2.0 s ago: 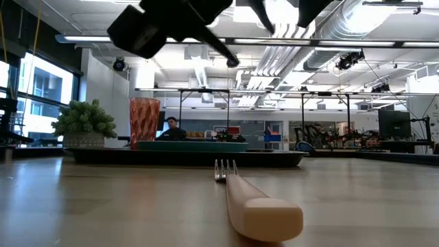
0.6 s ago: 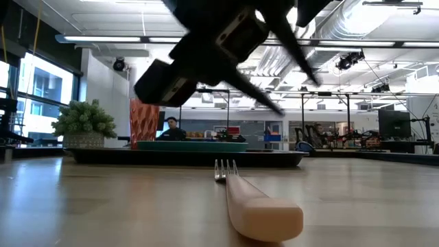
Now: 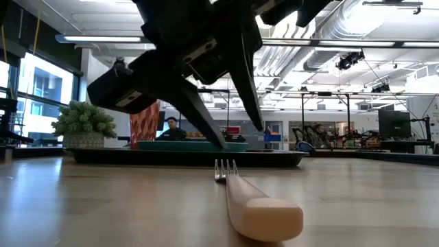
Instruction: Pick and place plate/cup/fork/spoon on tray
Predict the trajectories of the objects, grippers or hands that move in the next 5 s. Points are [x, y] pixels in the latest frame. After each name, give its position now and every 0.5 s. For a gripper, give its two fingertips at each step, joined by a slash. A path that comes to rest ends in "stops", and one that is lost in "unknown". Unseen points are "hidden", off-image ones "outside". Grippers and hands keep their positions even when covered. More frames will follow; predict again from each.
fork with peach handle: [254, 204] [254, 204] [248, 204] [222, 202] [164, 196] [138, 190] [164, 174] [214, 158] [268, 142] [272, 124] [268, 112]
robot's left gripper: [223, 146]/[253, 131] [210, 168]/[240, 156] [211, 190]/[242, 179] [187, 200]/[216, 193] [166, 202]/[183, 200] [165, 199]/[172, 199] [194, 170]/[199, 169] [247, 148]/[252, 145] [278, 133]/[282, 131] [281, 111]/[284, 109] [266, 107]/[268, 106]
robot's right gripper: [298, 26]/[301, 28] [298, 26]/[301, 28] [298, 27]/[301, 28] [298, 27]/[301, 28] [298, 26]/[301, 28] [298, 26]/[301, 28] [298, 26]/[301, 28] [298, 26]/[301, 28] [298, 26]/[300, 28] [294, 25]/[297, 26] [289, 27]/[293, 28]

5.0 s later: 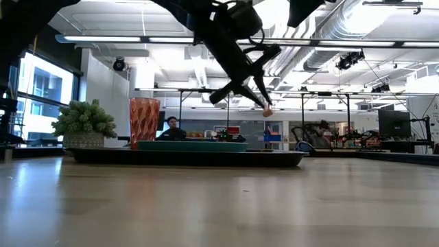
fork with peach handle: [268, 112] [261, 111] [254, 109] [260, 125] [263, 138] [262, 145] [262, 150] [262, 152] [263, 151] [265, 150] [267, 149]
robot's left gripper: [266, 107]/[268, 106] [259, 109]/[261, 107] [253, 106]/[255, 104] [257, 122]/[259, 120] [258, 137]/[261, 136] [256, 145]/[259, 144] [256, 148]/[259, 147] [256, 152]/[260, 150] [257, 151]/[261, 149] [259, 150]/[264, 148] [260, 149]/[265, 147]

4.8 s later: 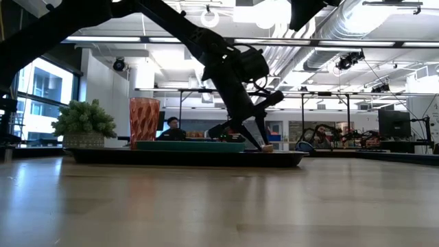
robot's left gripper: [260, 149]/[265, 147] [260, 150]/[264, 147] [261, 149]/[265, 147] [258, 153]/[270, 147] [262, 149]/[274, 142] [267, 119]/[277, 111] [257, 70]/[265, 60] [220, 29]/[227, 19] outside outside [153, 7]/outside
robot's right gripper: [291, 30]/[295, 32] [291, 30]/[295, 32] [291, 30]/[295, 32] [291, 30]/[295, 32] [291, 30]/[295, 32] [291, 30]/[295, 32] [286, 17]/[290, 20] [292, 15]/[295, 18] [296, 36]/[301, 39] [284, 58]/[290, 62] [273, 84]/[279, 87]

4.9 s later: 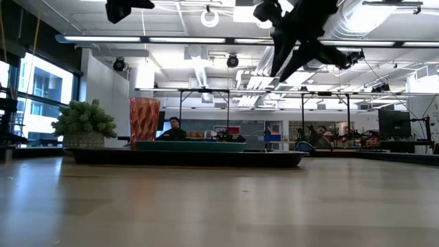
fork with peach handle: [268, 152] [268, 152] [268, 152] [268, 152] [268, 152] [268, 152] [268, 152] hidden hidden [278, 137] [278, 111]
robot's left gripper: [155, 7]/outside [153, 1]/outside [153, 1]/outside [154, 1]/outside [156, 1]/outside outside stops
robot's right gripper: [272, 77]/[279, 81] [268, 94]/[279, 99] [255, 113]/[266, 118] [259, 132]/[270, 136] [263, 134]/[274, 138] [265, 148]/[277, 151] [262, 157]/[274, 160] [265, 159]/[270, 160] [266, 158]/[269, 159] [270, 138]/[272, 139] [275, 114]/[277, 114]

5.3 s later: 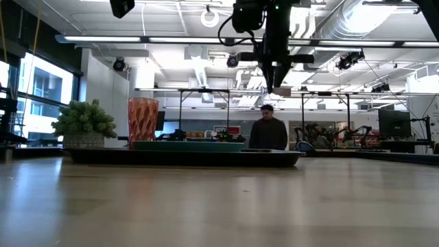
fork with peach handle: [278, 91] [278, 112] [279, 132] [279, 146] [279, 149] [279, 149] hidden hidden hidden hidden hidden
robot's right gripper: [271, 94]/[273, 94] [271, 113]/[272, 113] [272, 137]/[274, 137] [274, 151]/[276, 150] [275, 153]/[277, 152] [275, 154]/[278, 153] [273, 155]/[280, 153] [270, 155]/[277, 153] [270, 155]/[277, 153] [269, 155]/[275, 154] [273, 153]/[274, 153]

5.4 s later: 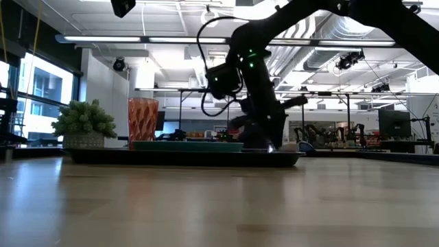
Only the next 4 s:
robot's left gripper: outside outside outside outside outside outside outside [161, 8]/outside [162, 19]/[164, 9]
robot's right gripper: [280, 148]/[280, 148] [277, 139]/[277, 139] [278, 135]/[278, 135] [281, 149]/[281, 149] [278, 152]/[278, 152] [268, 134]/[268, 134] [269, 140]/[269, 140] [271, 127]/[271, 127] [276, 144]/[276, 144]

